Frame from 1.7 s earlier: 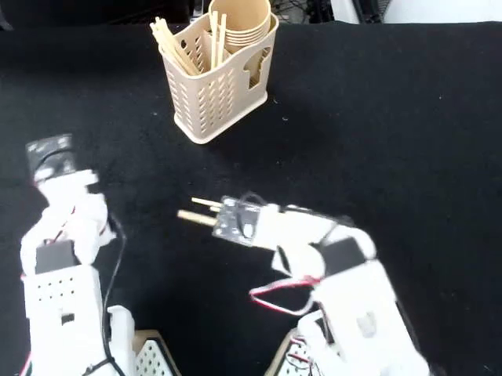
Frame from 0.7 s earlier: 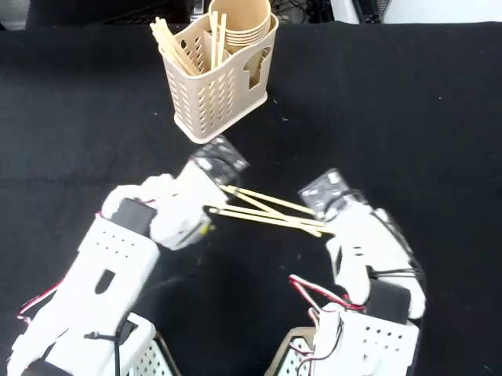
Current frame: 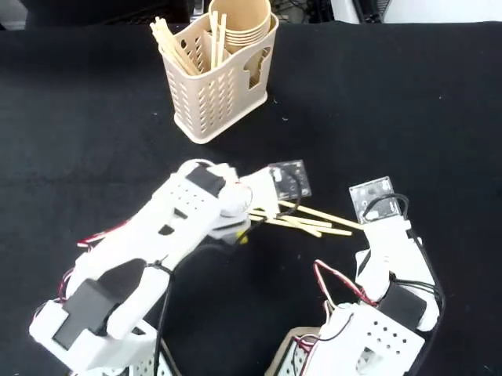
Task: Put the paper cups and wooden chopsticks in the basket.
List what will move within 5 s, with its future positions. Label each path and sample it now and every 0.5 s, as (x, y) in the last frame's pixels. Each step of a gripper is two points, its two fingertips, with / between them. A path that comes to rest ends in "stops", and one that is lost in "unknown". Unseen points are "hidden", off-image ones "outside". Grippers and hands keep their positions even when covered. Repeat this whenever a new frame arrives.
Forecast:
wooden chopstick: (262, 213) (262, 216) (263, 219) (258, 224) (240, 233) (182, 167) (157, 94) (174, 48) (189, 15) (196, 34) (184, 48)
wooden chopstick: (281, 222) (281, 223) (280, 224) (276, 226) (256, 232) (193, 159) (164, 83) (176, 40) (188, 9) (193, 25) (182, 41)
left gripper: (242, 206)/(245, 237) (248, 211)/(249, 235) (253, 217)/(253, 232) (253, 222)/(252, 231) (230, 231)/(231, 238) (171, 170)/(176, 175) (148, 95)/(155, 98) (164, 42)/(172, 44) (179, 2)/(187, 2) (187, 13)/(194, 12) (178, 36)/(186, 35)
right gripper: (367, 248)/(376, 244) (368, 250)/(378, 247) (369, 252)/(379, 249) (370, 254)/(379, 251) (368, 250)/(378, 248) (356, 237)/(365, 234) (335, 231)/(345, 227) (315, 232)/(324, 227) (299, 234)/(307, 228) stops

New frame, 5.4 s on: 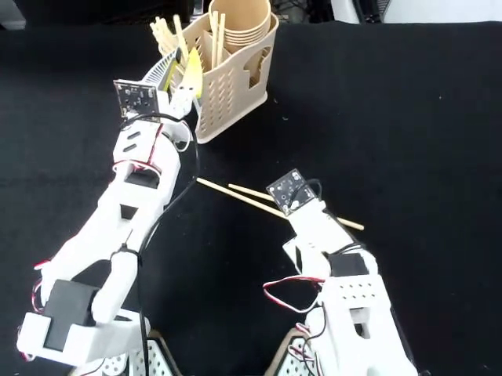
wooden chopstick: (257, 204) (257, 204) (257, 204) (257, 204) (257, 204) (257, 193) (252, 149) (228, 76) (192, 35) (172, 20) (175, 35)
wooden chopstick: (296, 207) (296, 207) (296, 207) (296, 207) (297, 205) (295, 203) (288, 165) (248, 96) (204, 55) (184, 38) (183, 50)
left gripper: (178, 48)/(195, 48) (149, 41)/(168, 41) (111, 124)/(129, 120) (104, 175)/(122, 171) stops
right gripper: (299, 234)/(307, 229) (299, 228)/(308, 220) (284, 224)/(294, 205) (278, 220)/(287, 197) (280, 217)/(288, 200) (283, 205)/(286, 197) (272, 161)/(277, 153) (230, 83)/(241, 75) (178, 26)/(192, 18) (151, 0)/(166, 0) (159, 16)/(177, 11)

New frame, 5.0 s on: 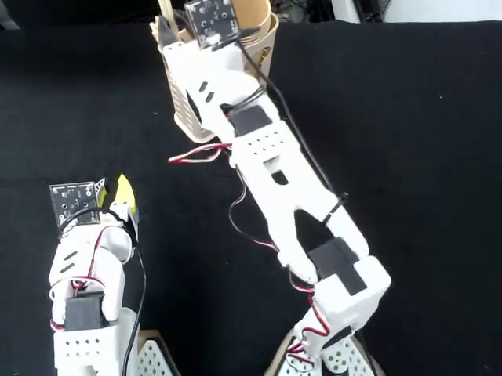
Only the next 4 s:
wooden chopstick: (175, 35) (187, 42) (187, 68) stops
wooden chopstick: (183, 50) (192, 55) (201, 68) stops
left gripper: (105, 178)/(122, 174) (105, 178)/(122, 174) (101, 180)/(116, 177) (87, 195)/(94, 194) (100, 223)/(107, 223) (115, 244)/(122, 244) (116, 252)/(123, 251) stops
right gripper: (159, 16)/(177, 11) (173, 22)/(194, 17) (187, 30)/(206, 25) (230, 74)/(239, 71) (274, 177)/(282, 174) (279, 233)/(286, 230) (287, 253)/(294, 249) stops

